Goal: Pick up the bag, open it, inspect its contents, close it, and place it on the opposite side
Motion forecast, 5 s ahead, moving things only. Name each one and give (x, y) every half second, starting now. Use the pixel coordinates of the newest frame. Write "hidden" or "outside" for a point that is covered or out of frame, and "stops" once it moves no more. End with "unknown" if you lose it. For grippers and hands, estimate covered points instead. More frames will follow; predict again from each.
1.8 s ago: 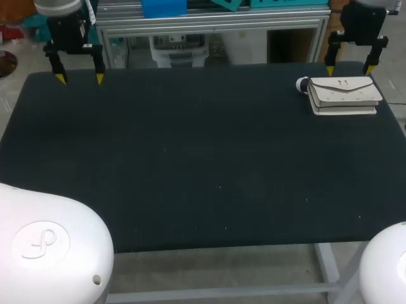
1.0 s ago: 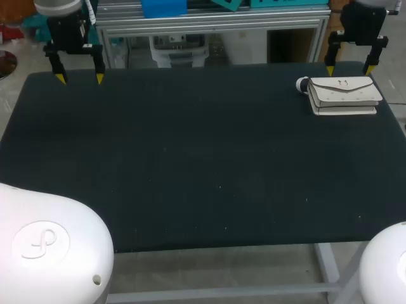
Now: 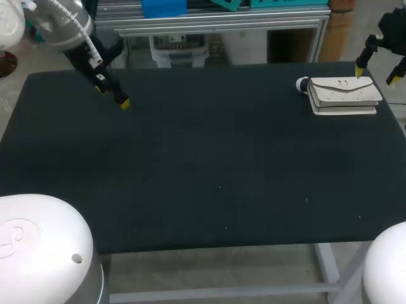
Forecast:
white flap handbag: (343, 96) (343, 96) (343, 96) (343, 96) (343, 96) (343, 96) (343, 96) (338, 96) (329, 103) (317, 107) (301, 115)
robot's left gripper: (114, 94) (119, 103) (133, 105) (140, 118) (147, 118) stops
robot's right gripper: (376, 78) (388, 81) (382, 91) (383, 96) (385, 99) (384, 99) (381, 94) (372, 91) (362, 97) (345, 100) (343, 103)

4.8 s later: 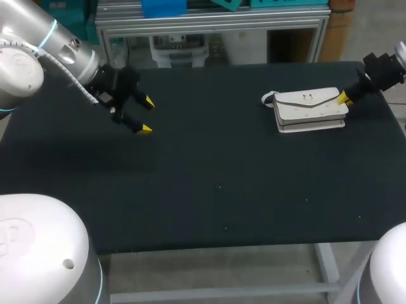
white flap handbag: (310, 110) (287, 122) (264, 134) (244, 144) (231, 144) (218, 145) (212, 146) stops
robot's left gripper: (148, 116) (148, 116) (148, 116) (148, 116) (148, 116) (148, 116) (148, 116) (148, 116) (150, 118) (155, 114) (168, 115)
robot's right gripper: (343, 102) (331, 109) (301, 128) (276, 137) (256, 136) (249, 136) (249, 141) (270, 128) (271, 128) (273, 132) (258, 141)

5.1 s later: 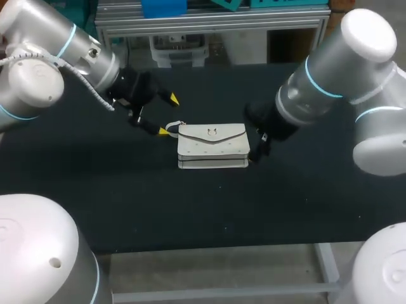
robot's left gripper: (169, 116) (171, 118) (183, 123) (187, 121) (190, 121) (195, 126) (197, 131) (201, 133) (200, 121) (198, 115) (197, 120)
robot's right gripper: (257, 143) (251, 150) (238, 149) (240, 146) (239, 146) (238, 148) stops

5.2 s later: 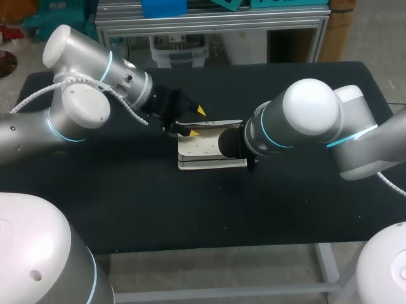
white flap handbag: (211, 144) (211, 144) (211, 143) (209, 139) (207, 134) (207, 128) (205, 123) (206, 122) (209, 121) stops
robot's left gripper: (198, 122) (203, 120) (204, 119) (204, 116) (201, 104) (200, 95) (197, 90) (204, 90) (203, 88) (201, 86) (202, 89)
robot's right gripper: (238, 149) (238, 149) (238, 149) (237, 149) (234, 137) (240, 126) (237, 114) (235, 108) (227, 109) (224, 119) (225, 109)

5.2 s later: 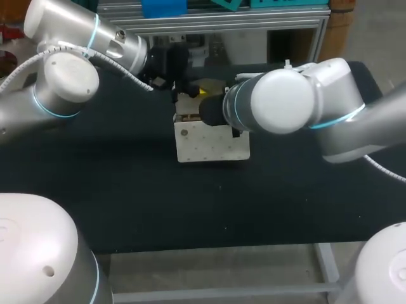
white flap handbag: (211, 123) (210, 121) (209, 118) (207, 120) (206, 120) (206, 120) (207, 120) (208, 121) (210, 126) (212, 134) (214, 134)
robot's left gripper: (203, 89) (201, 86) (201, 87) (199, 87) (198, 88) (199, 89) (199, 89) (201, 89) (205, 93) (206, 101) (210, 102)
robot's right gripper: (225, 107) (223, 115) (225, 120) (222, 121) (221, 121) (221, 122) (221, 121) (222, 116) (224, 109) (230, 117) (239, 133)

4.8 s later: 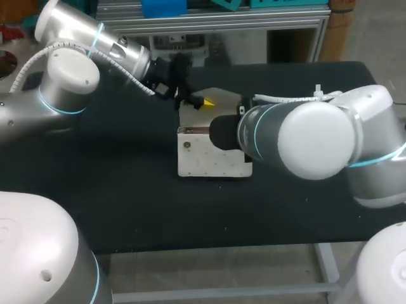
white flap handbag: (214, 136) (214, 132) (213, 137) (213, 139) (213, 139) (213, 139) (213, 138) (213, 140) (213, 143) stops
robot's left gripper: (208, 103) (209, 103) (208, 112) (209, 113) (210, 115) (211, 115) (210, 115) (209, 119) (210, 123) (210, 131) (205, 123)
robot's right gripper: (236, 126) (241, 142) (238, 149) (237, 157) (238, 149) (235, 147) (235, 148) (234, 148) (235, 145) (233, 152) (233, 150)

